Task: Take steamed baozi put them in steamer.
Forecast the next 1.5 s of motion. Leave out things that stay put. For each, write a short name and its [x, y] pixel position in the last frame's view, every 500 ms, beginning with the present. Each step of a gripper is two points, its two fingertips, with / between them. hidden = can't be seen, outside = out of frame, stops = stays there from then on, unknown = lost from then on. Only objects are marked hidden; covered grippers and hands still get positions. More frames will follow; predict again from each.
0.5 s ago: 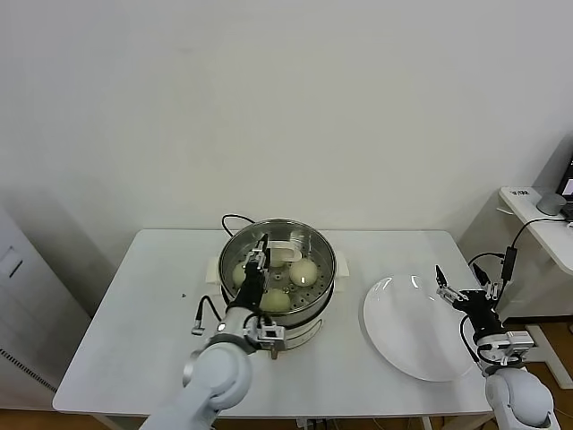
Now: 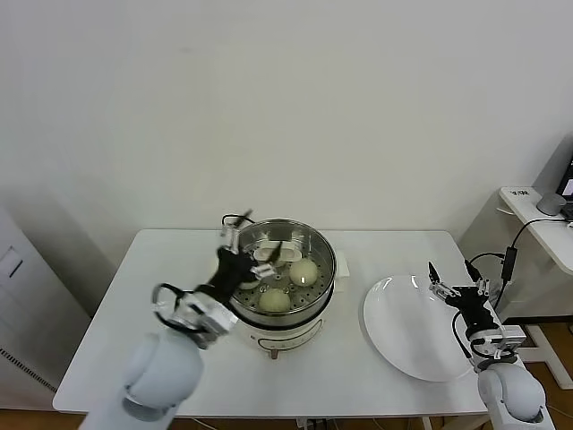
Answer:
robot's left gripper: [270, 202]/[296, 235] [185, 194]/[224, 206] [160, 227]/[195, 233] [160, 252]/[193, 256]
robot's right gripper: [480, 252]/[444, 252] [474, 258]/[439, 257] [473, 270]/[438, 269] [467, 276]/[432, 274]

